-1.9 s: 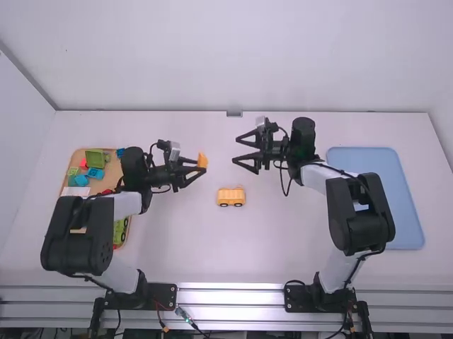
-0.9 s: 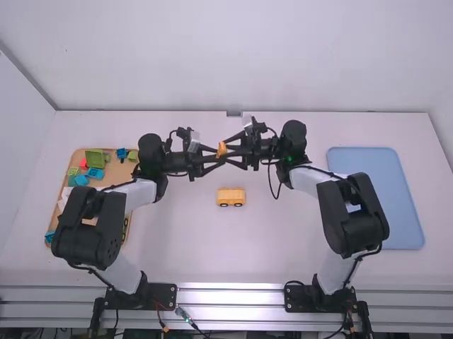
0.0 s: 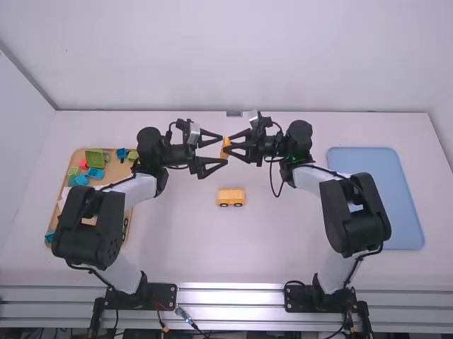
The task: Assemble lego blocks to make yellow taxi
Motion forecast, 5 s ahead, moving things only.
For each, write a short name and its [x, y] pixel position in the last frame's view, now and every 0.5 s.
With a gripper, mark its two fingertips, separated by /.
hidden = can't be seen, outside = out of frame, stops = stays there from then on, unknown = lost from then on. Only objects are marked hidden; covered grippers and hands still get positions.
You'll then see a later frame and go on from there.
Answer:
yellow lego roof block: [226, 147] [267, 169] [266, 186] hidden [263, 196] stops
robot's left gripper: [222, 137]/[226, 161] [200, 145]/[216, 157] [189, 145]/[206, 155] [190, 147]/[206, 158] [190, 147]/[207, 160] [195, 154]/[209, 171] [205, 162]/[212, 187] [214, 171]/[217, 200] [216, 173]/[218, 201] [221, 172]/[221, 199] [221, 172]/[222, 199]
robot's right gripper: [224, 149]/[224, 142] [261, 163]/[267, 162] [263, 187]/[266, 180] [259, 198]/[260, 190] [257, 206]/[261, 182] [256, 195]/[259, 171] [265, 179]/[270, 154] [258, 186]/[262, 161] [255, 204]/[259, 179] [263, 203]/[268, 181] [263, 204]/[264, 194]

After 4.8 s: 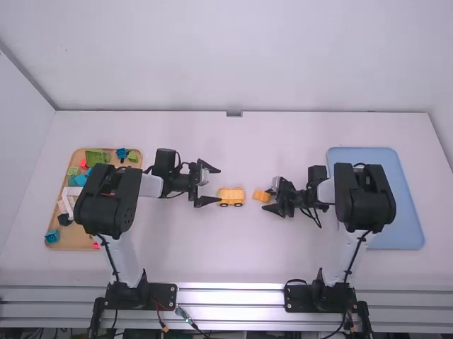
yellow lego roof block: [262, 196] [261, 197] [261, 195] [259, 195] [254, 195] [249, 190] [240, 192] [235, 192] stops
robot's left gripper: [221, 172]/[222, 199] [221, 172]/[222, 199] [221, 172]/[222, 199] [221, 172]/[222, 199] [225, 178]/[226, 204] [230, 188]/[231, 208] [230, 191]/[231, 205] stops
robot's right gripper: [262, 207]/[265, 193] [261, 206]/[263, 191] [262, 201]/[264, 190] [261, 199]/[262, 192] [256, 200]/[258, 193] [254, 196]/[255, 189] [243, 195]/[243, 187] [234, 198]/[233, 191] stops

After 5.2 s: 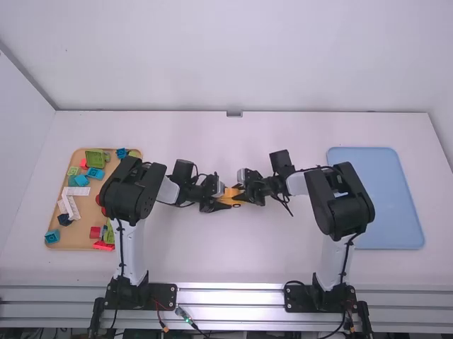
robot's left gripper: [230, 191]/[231, 205] [230, 192]/[231, 206] [230, 191]/[231, 205] [230, 191]/[231, 205] [230, 191]/[231, 205] [230, 191]/[231, 205] [230, 191]/[231, 205] [230, 186]/[231, 210] [214, 171]/[218, 197] [165, 144]/[184, 166] [161, 146]/[180, 165]
robot's right gripper: [233, 198]/[233, 191] [231, 199]/[231, 191] [231, 198]/[231, 191] [231, 198]/[231, 190] [231, 197]/[231, 190] [230, 197]/[230, 189] [228, 198]/[228, 185] [241, 191]/[241, 166] [237, 204]/[240, 180] [226, 209]/[228, 184] [225, 204]/[226, 190]

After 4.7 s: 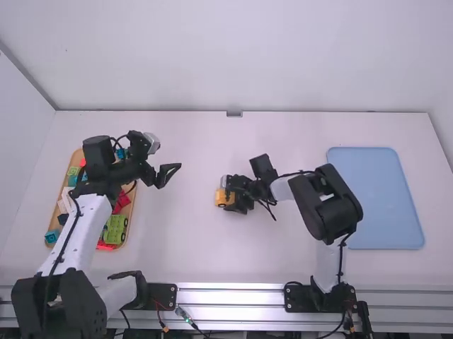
yellow lego roof block: [230, 194] [230, 191] [280, 161] [330, 170] [360, 178] [360, 182] [360, 182] [360, 182] [360, 182] hidden hidden
yellow lego car base with wheels: [229, 198] [229, 196] [280, 166] [328, 175] [357, 182] [357, 185] [357, 185] [357, 185] [357, 185] hidden hidden
robot's left gripper: [161, 146]/[180, 164] [161, 147]/[181, 165] [160, 143]/[180, 161] [155, 139]/[177, 157] [155, 138]/[177, 156] [151, 133]/[176, 147] [144, 124]/[176, 145] [138, 144]/[167, 158] [130, 175]/[147, 177] [141, 192]/[147, 193] [145, 194]/[145, 194]
robot's right gripper: [225, 207]/[226, 188] [226, 202]/[228, 188] [280, 171]/[287, 160] [346, 165]/[360, 162] [348, 180]/[374, 182] [343, 166]/[371, 166] [315, 143]/[347, 131] [318, 133]/[350, 123] [333, 132]/[355, 131] [347, 147]/[355, 147] [341, 174]/[341, 174]

